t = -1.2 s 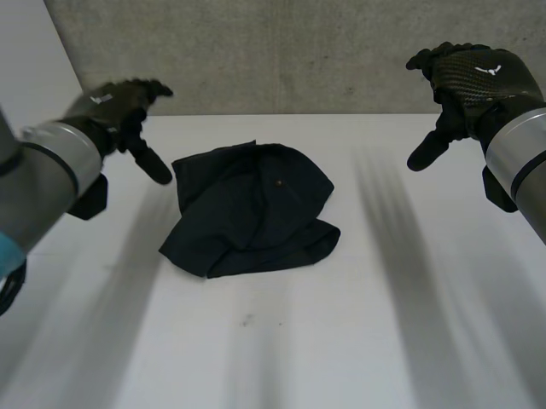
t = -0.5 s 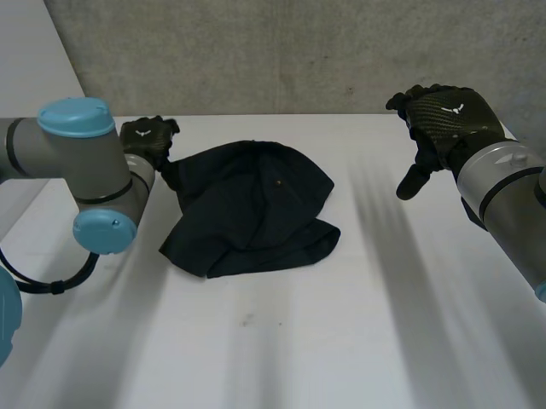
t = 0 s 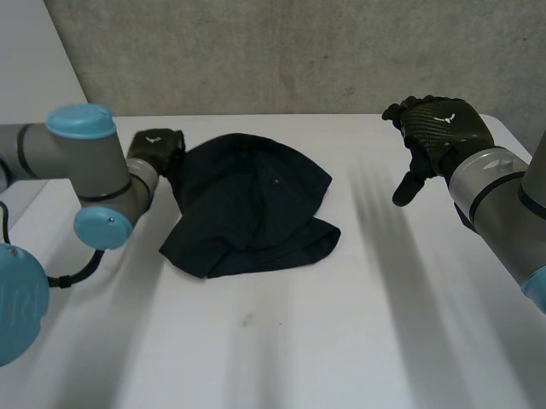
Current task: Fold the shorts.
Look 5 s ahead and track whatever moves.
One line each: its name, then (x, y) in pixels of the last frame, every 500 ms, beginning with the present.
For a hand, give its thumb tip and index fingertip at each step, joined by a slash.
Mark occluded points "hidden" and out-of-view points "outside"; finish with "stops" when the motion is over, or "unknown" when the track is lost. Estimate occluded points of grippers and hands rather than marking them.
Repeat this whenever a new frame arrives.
dark shorts: (247, 209) (170, 166) (202, 205) (249, 249) (246, 248) (249, 243) (271, 233) (266, 231) (264, 233) (262, 235) (260, 237)
left gloved robot hand: (177, 176)/(183, 157) (218, 151)/(228, 128) (302, 220)/(326, 161) (257, 264)/(285, 175) (167, 286)/(184, 209) (172, 315)/(188, 246) (187, 324)/(206, 260) (191, 306)/(203, 268) (182, 285)/(195, 250) (172, 263)/(187, 231) (163, 242)/(179, 213)
right gloved robot hand: (398, 200)/(385, 117) (405, 187)/(392, 99) (410, 181)/(396, 92) (379, 220)/(355, 136) (316, 264)/(284, 203) (319, 238)/(296, 188) (382, 210)/(359, 135) (398, 294)/(362, 240) (387, 289)/(357, 232) (376, 283)/(352, 223) (364, 278)/(347, 215)

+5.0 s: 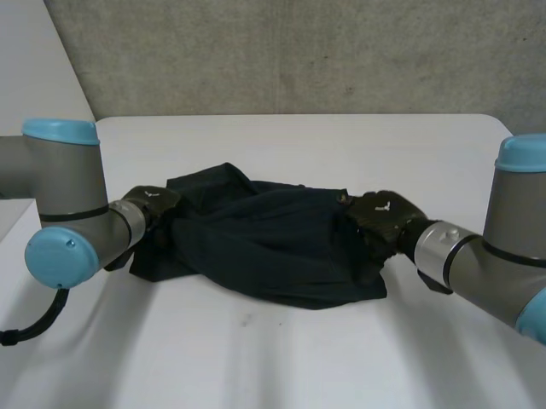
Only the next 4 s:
dark shorts: (260, 237) (258, 235) (257, 233) (256, 233) (256, 236) (255, 232) (266, 225) (267, 127) (264, 7)
left gloved robot hand: (163, 242)/(179, 213) (160, 264)/(177, 223) (158, 285)/(175, 233) (160, 283)/(175, 237) (166, 266)/(178, 238) (164, 241)/(176, 219) (125, 211)/(137, 193) outside outside
right gloved robot hand: (364, 278)/(347, 215) (372, 271)/(357, 223) (380, 265)/(366, 231) (380, 265)/(366, 236) (375, 268)/(360, 238) (376, 261)/(360, 230) (408, 202)/(390, 177) outside outside

